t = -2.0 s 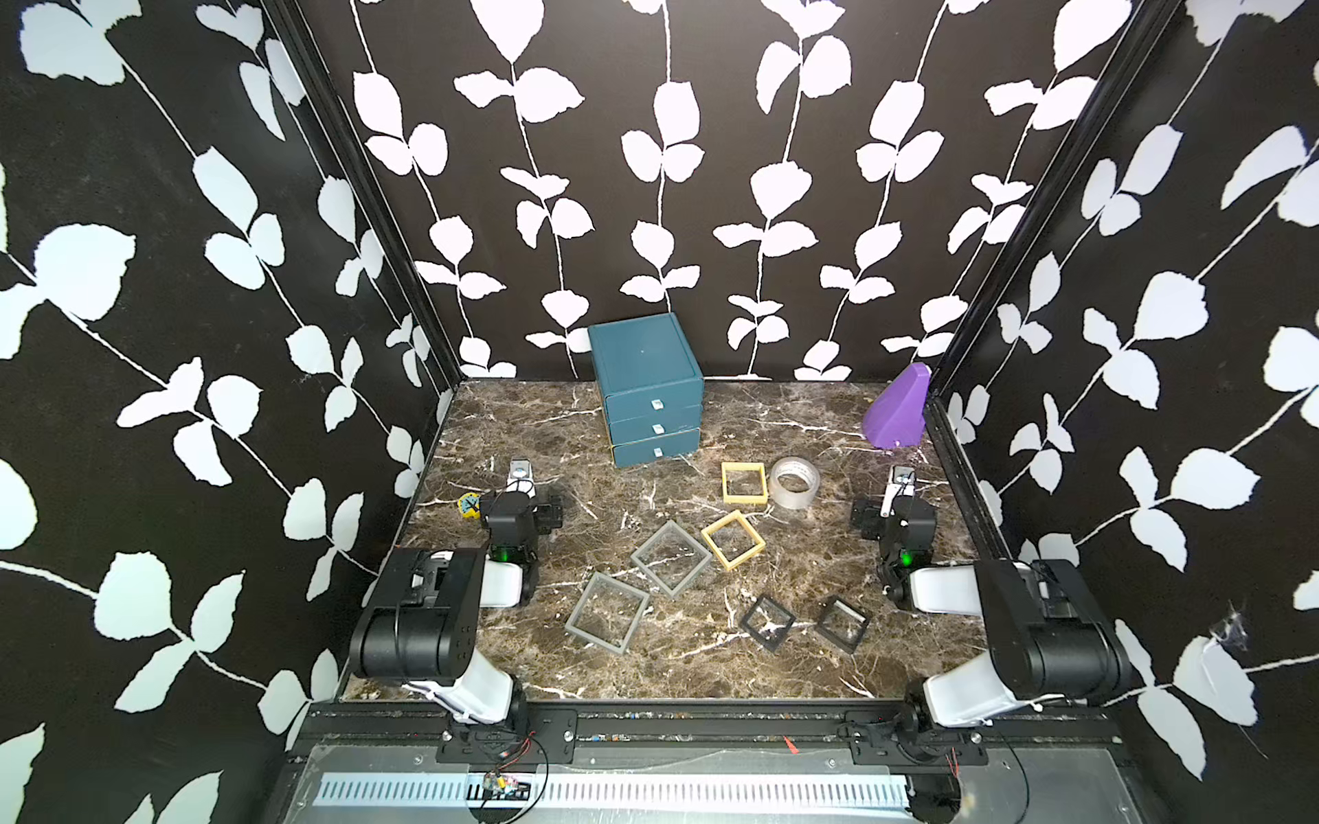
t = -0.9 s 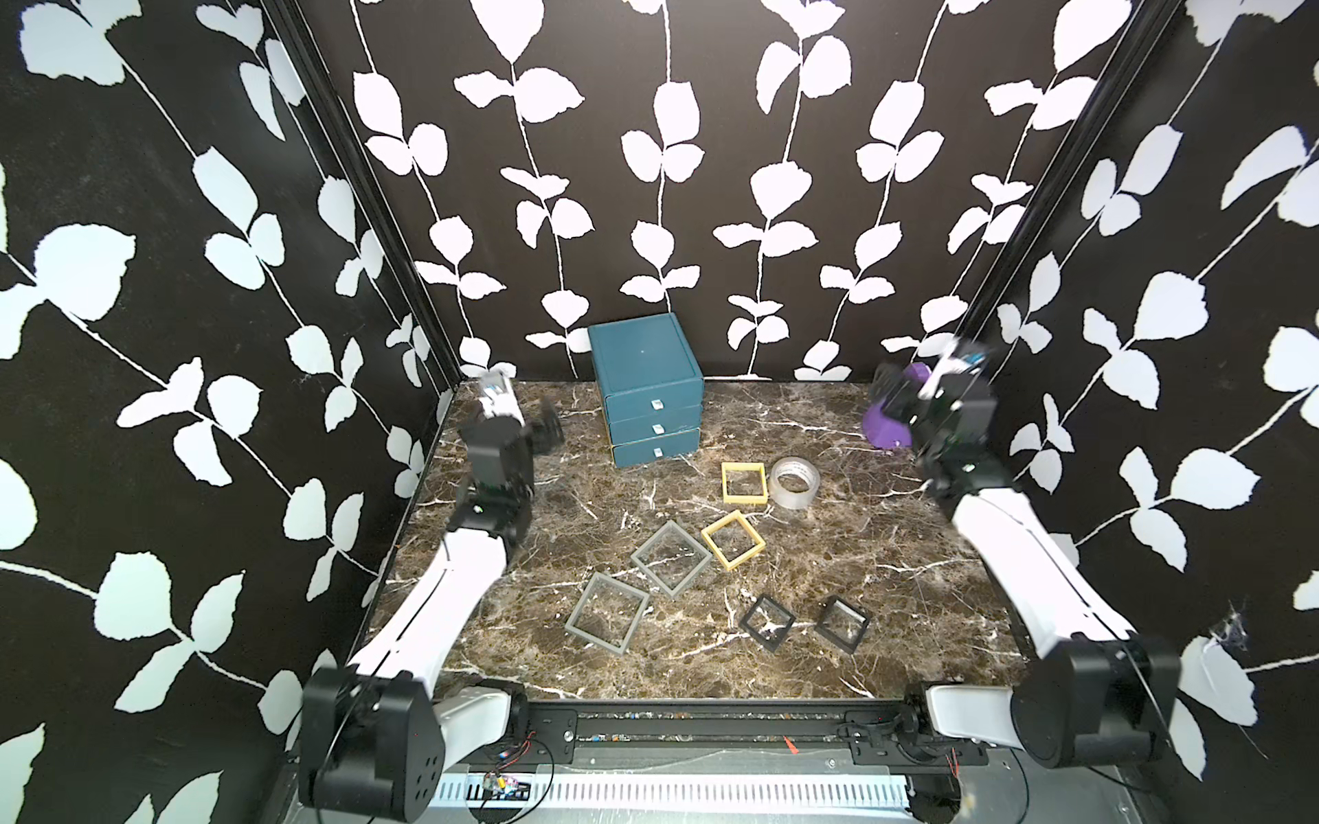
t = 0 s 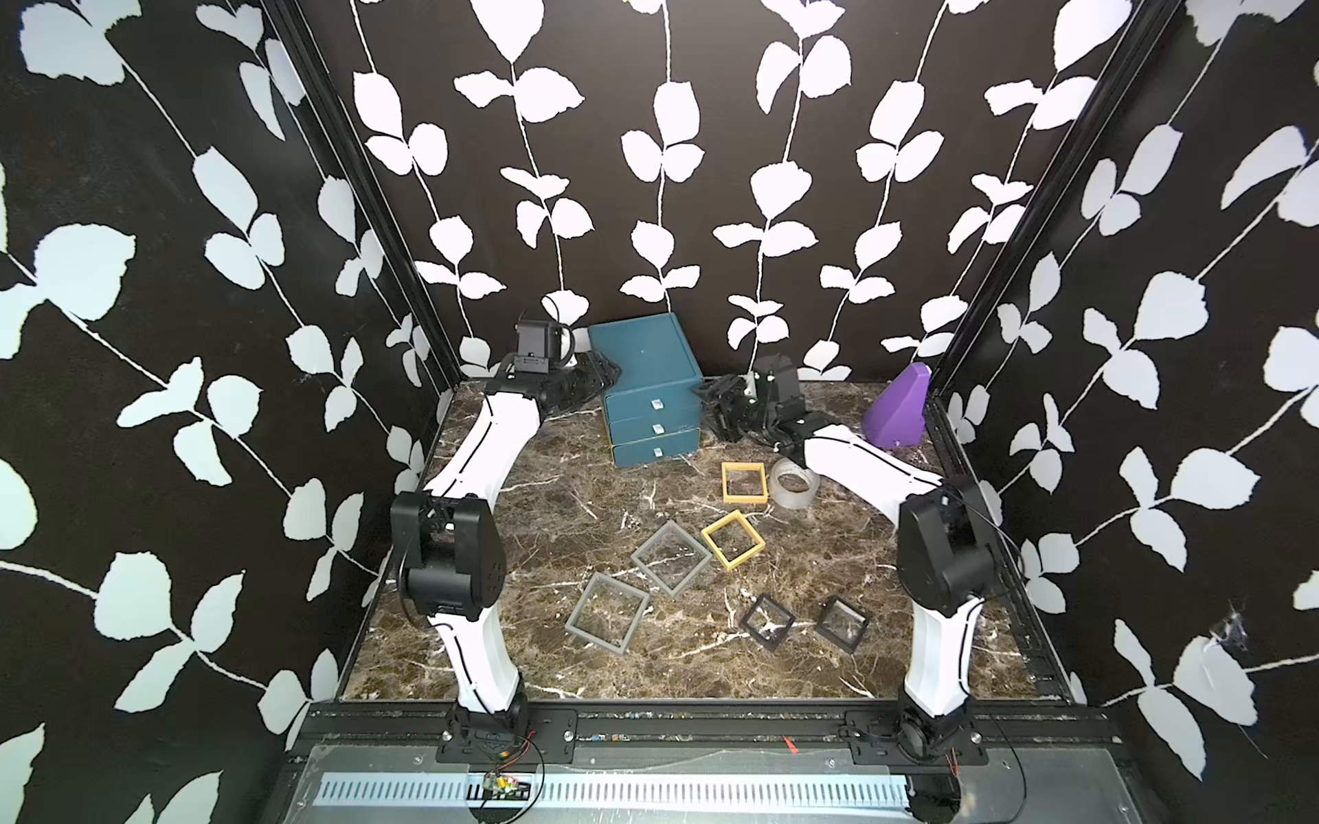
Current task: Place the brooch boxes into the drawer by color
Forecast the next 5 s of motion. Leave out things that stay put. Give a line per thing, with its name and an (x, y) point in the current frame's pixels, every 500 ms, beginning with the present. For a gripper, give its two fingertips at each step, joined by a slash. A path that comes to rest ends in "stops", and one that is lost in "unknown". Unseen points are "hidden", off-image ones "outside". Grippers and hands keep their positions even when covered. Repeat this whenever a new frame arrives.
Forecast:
teal top drawer: (655, 402) (655, 402) (655, 402) (656, 403) (664, 420) stops
robot's left gripper: (594, 387)/(618, 370) (604, 386)/(620, 375) (605, 384)/(618, 376) (605, 384)/(617, 376) (605, 384)/(617, 376) (606, 384)/(618, 376) (600, 389)/(620, 377) (571, 398)/(593, 387) (584, 484)/(607, 476) (597, 504)/(619, 499) (604, 498)/(627, 494)
robot's right gripper: (692, 389)/(700, 414) (662, 391)/(667, 408) (656, 397)/(659, 409) (656, 405)/(656, 406) (671, 443)/(671, 444) (680, 457)/(681, 458) (702, 450)/(713, 480) (778, 453)/(795, 470) (767, 503)/(776, 515) (753, 488)/(761, 505) (749, 489)/(754, 503)

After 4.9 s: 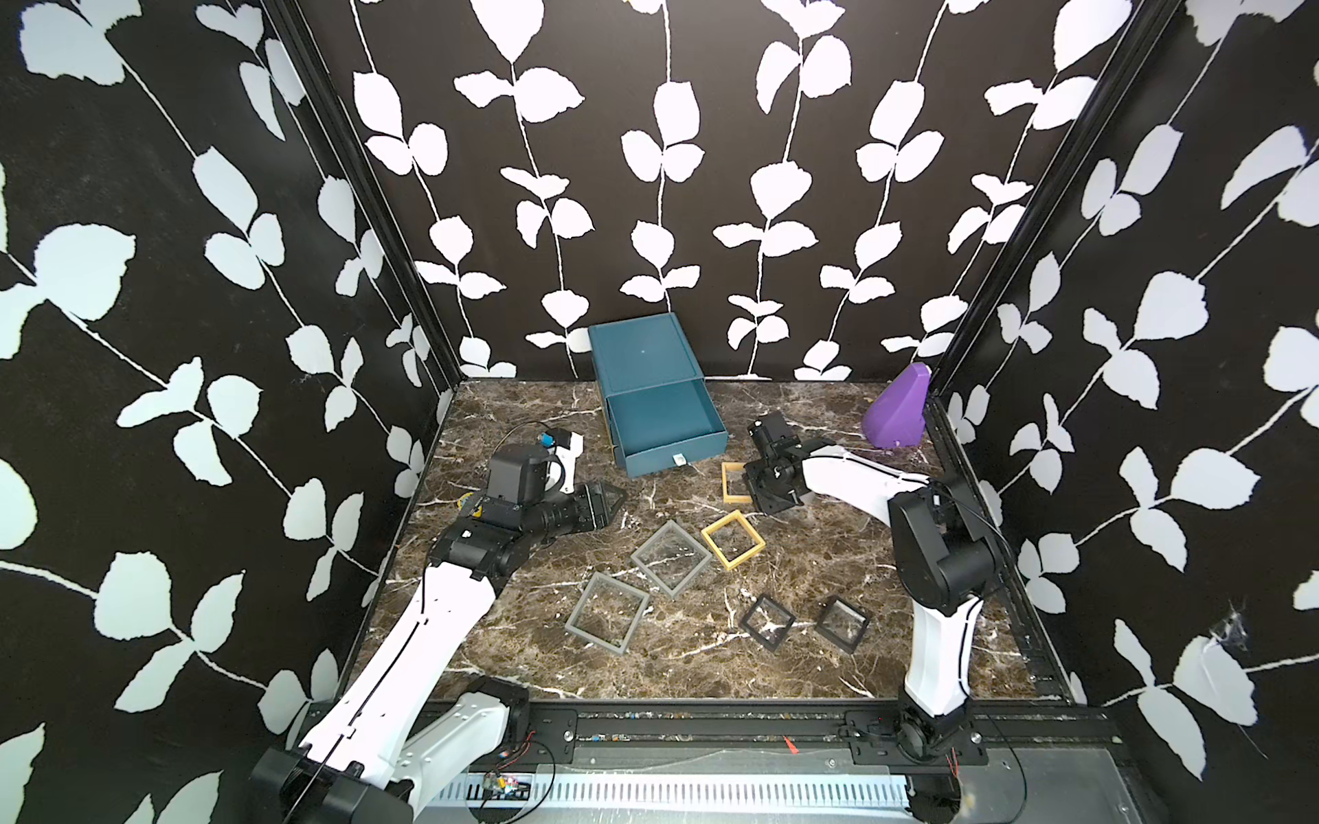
yellow square brooch box: (744, 482) (744, 482) (744, 482) (744, 482) (745, 478) (757, 470) (777, 381) (721, 391) (684, 403) (669, 417) (666, 432)
robot's left gripper: (603, 499)/(626, 495) (629, 501)/(654, 504) (682, 507)/(709, 521) (688, 503)/(715, 518) (688, 502)/(715, 518) (689, 489)/(717, 506) (663, 433)/(695, 442) (596, 410)/(629, 410) (573, 418)/(607, 416) (576, 424)/(610, 422) (591, 435)/(623, 433)
robot's right gripper: (750, 489)/(755, 504) (749, 489)/(753, 501) (750, 488)/(754, 499) (752, 494)/(756, 507) (755, 498)/(757, 503) (773, 484)/(774, 487) (801, 392)/(803, 394) (735, 385)/(738, 386) (702, 394)/(704, 394) (687, 410)/(689, 410) (678, 420)/(690, 419)

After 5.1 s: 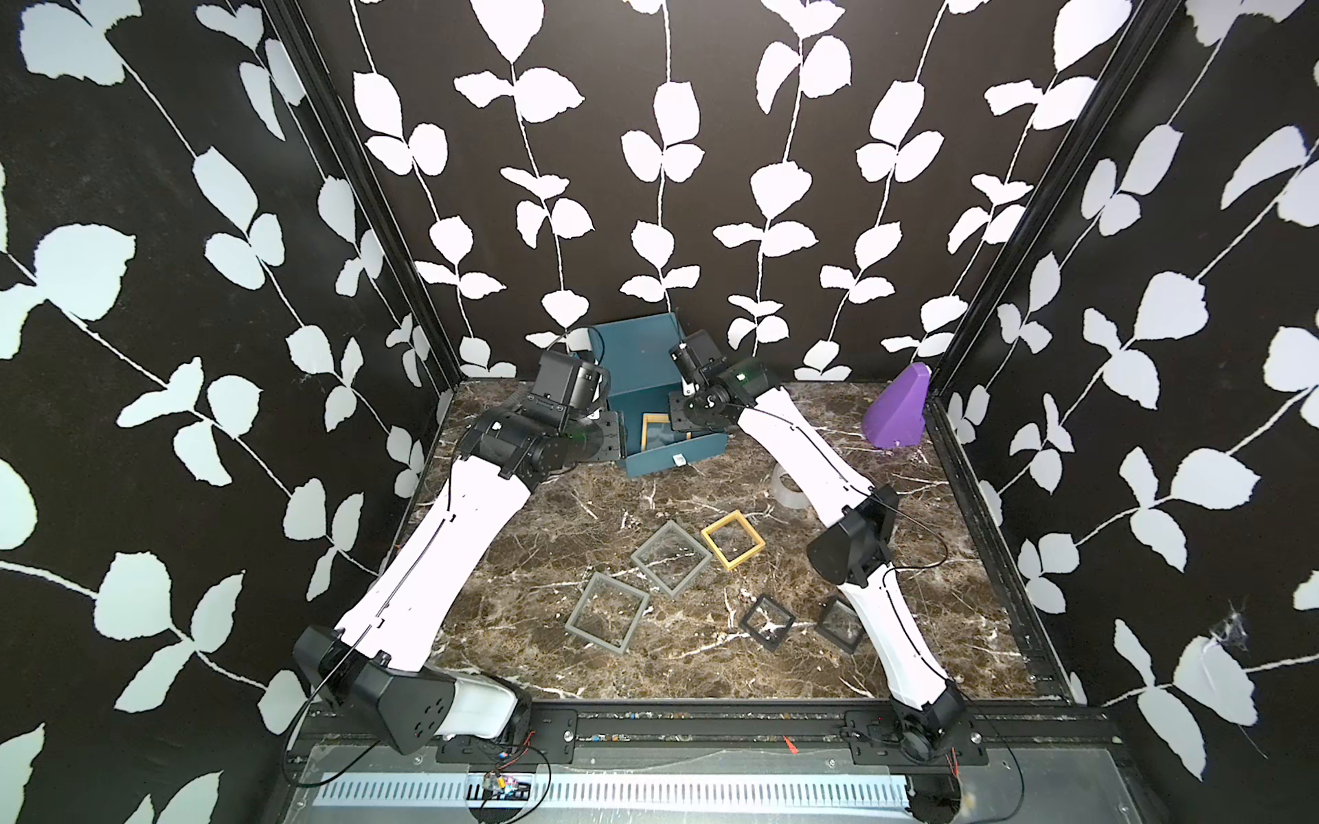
yellow square brooch box: (732, 540) (732, 540) (732, 540) (732, 540) (732, 540) (735, 541) (752, 499) (742, 416) (690, 393) (672, 406) (668, 411)
robot's left gripper: (593, 436)/(625, 433) (614, 462)/(644, 462) (664, 534)/(692, 544) (664, 563)/(691, 575) (663, 562)/(690, 575) (662, 561)/(690, 574) (668, 538)/(696, 550) (648, 474)/(677, 479) (601, 449)/(629, 445) stops
robot's right gripper: (676, 419)/(690, 418) (719, 385)/(736, 388) (773, 500)/(784, 510) (750, 540)/(759, 555) (745, 550)/(754, 563) (747, 557)/(749, 559) (770, 519)/(773, 521) (766, 425)/(769, 426) (713, 396)/(716, 396) (693, 406)/(697, 406) (689, 414)/(692, 414)

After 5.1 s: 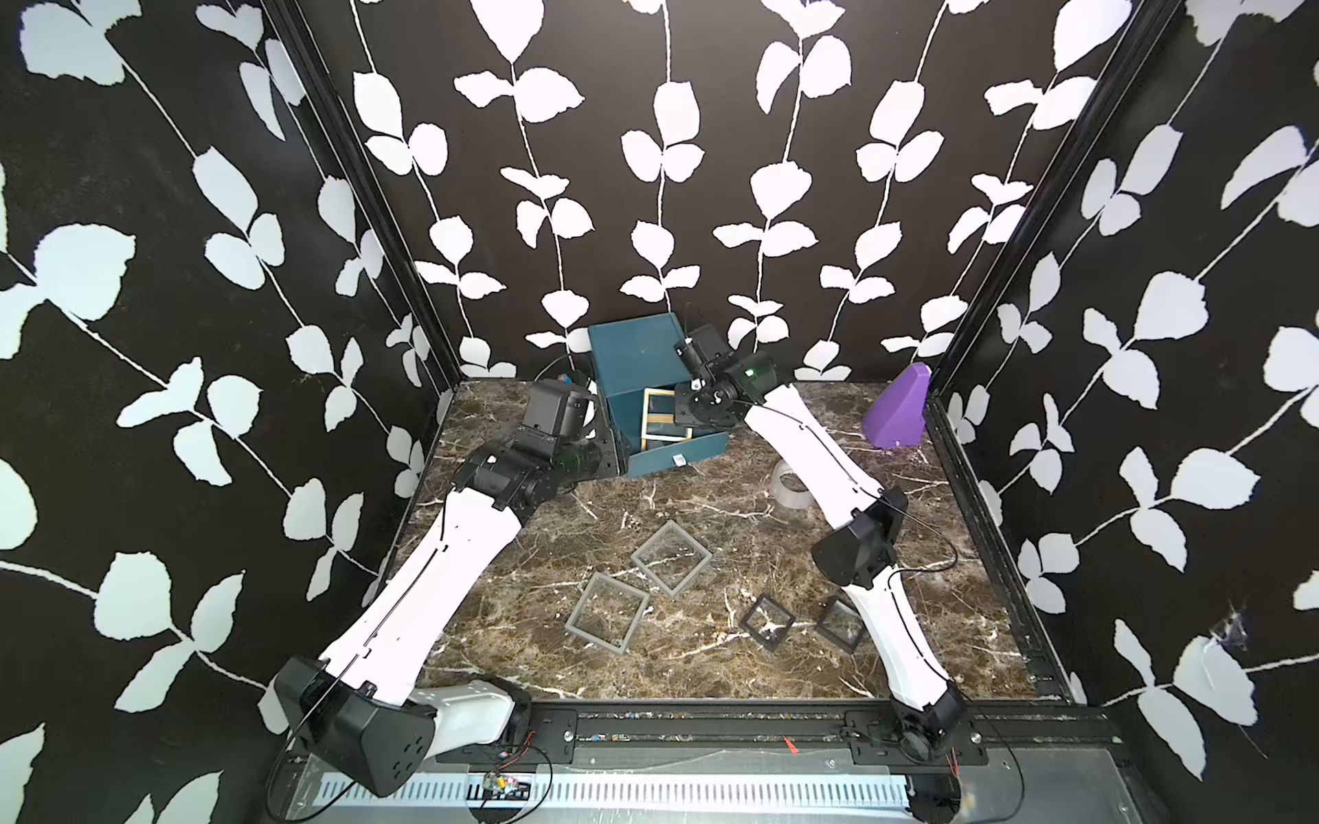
teal top drawer: (668, 426) (668, 426) (668, 426) (668, 426) (668, 426) (668, 426) (664, 420) (657, 408) stops
yellow square brooch box: (666, 435) (666, 435) (666, 435) (666, 435) (666, 435) (666, 435) (662, 424) (651, 406) (647, 396) hidden hidden
yellow square brooch box: (668, 412) (668, 417) (668, 419) (668, 420) (668, 420) (668, 420) (662, 412) (653, 396) (649, 387) hidden hidden
robot's left gripper: (600, 451)/(628, 446) (601, 451)/(629, 446) (602, 451)/(630, 447) (578, 430)/(612, 416) (585, 394)/(611, 379) (600, 390)/(615, 381) stops
robot's right gripper: (687, 415)/(690, 416) (686, 419)/(690, 420) (686, 418)/(694, 420) (697, 393)/(714, 399) (694, 461)/(705, 469) (686, 451)/(694, 459) (679, 445)/(686, 453) (669, 419)/(676, 427) (664, 402)/(669, 411) (663, 398)/(668, 407) (671, 408)/(680, 429)

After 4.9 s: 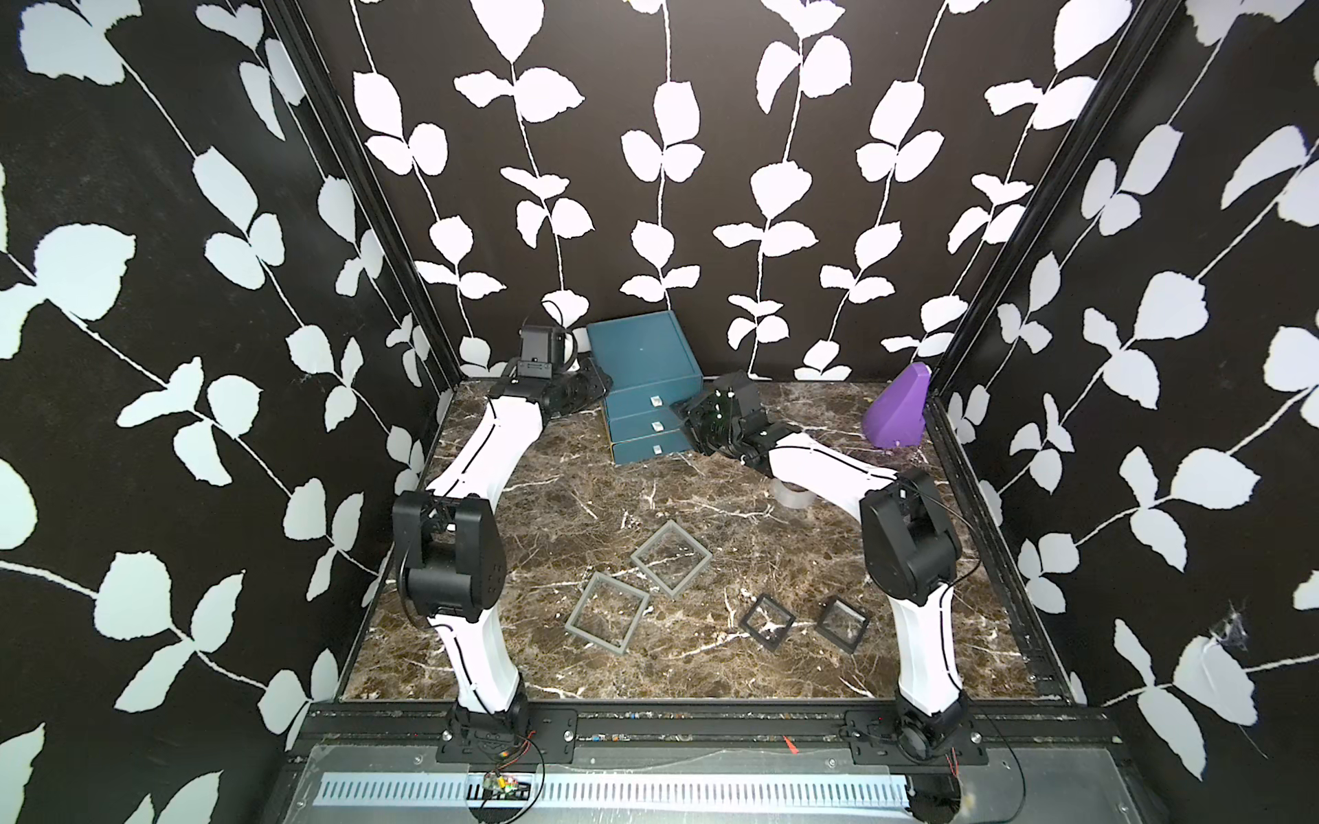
teal middle drawer: (655, 426) (655, 426) (655, 426) (655, 426) (664, 439) (666, 443) (670, 449) stops
robot's left gripper: (606, 387)/(613, 382) (606, 387)/(613, 382) (606, 387)/(613, 382) (606, 387)/(613, 382) (607, 387)/(614, 383) (609, 388)/(616, 383) (609, 388)/(616, 383) (609, 387)/(616, 383) (605, 393)/(620, 385) (592, 399)/(613, 389) (617, 473)/(634, 472)
robot's right gripper: (672, 406)/(681, 426) (661, 417)/(669, 436) (654, 422)/(658, 432) (659, 426)/(659, 427) (673, 456)/(673, 457) (679, 466)/(679, 466) (685, 476)/(686, 477) (689, 486)/(689, 486) (690, 485)/(697, 500) (703, 462)/(716, 483) (732, 462)/(748, 467)

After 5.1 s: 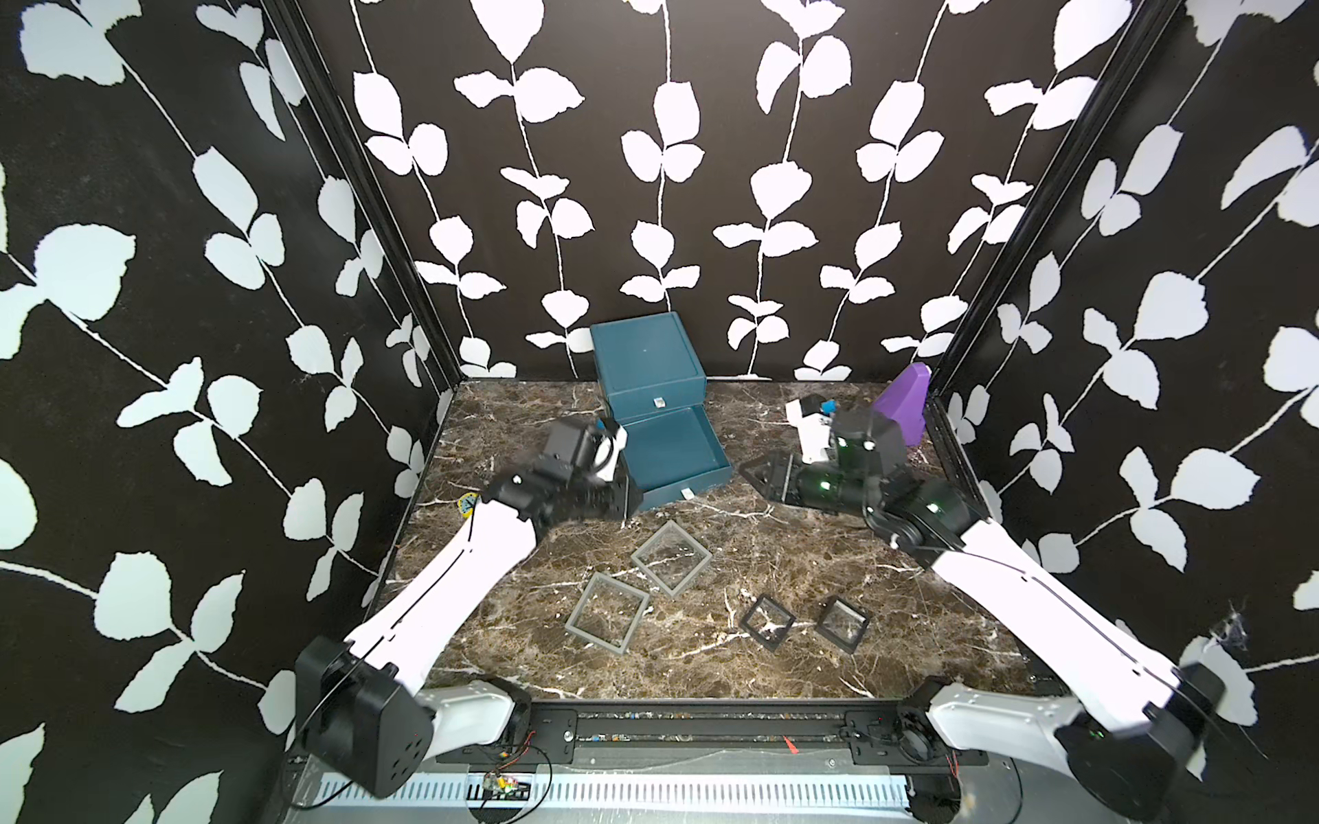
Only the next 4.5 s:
gray square brooch box: (672, 558) hidden hidden hidden hidden (672, 558) (673, 560) (680, 557) (696, 524) (690, 466)
robot's left gripper: (625, 497)/(642, 498) (678, 576)/(688, 581) (682, 585)/(697, 594) (681, 579)/(697, 592) (684, 577)/(696, 587) (687, 580)/(695, 586) (688, 583)/(692, 587) (695, 582)/(695, 583) (715, 542)/(715, 543) (694, 480)/(694, 481)
robot's right gripper: (740, 469)/(756, 472) (781, 510)/(795, 512) (807, 531)/(821, 531) (805, 532)/(819, 533) (805, 531)/(819, 533) (807, 530)/(820, 532) (807, 530)/(820, 532) (806, 528)/(819, 530) (823, 512)/(836, 515) (823, 471)/(837, 476)

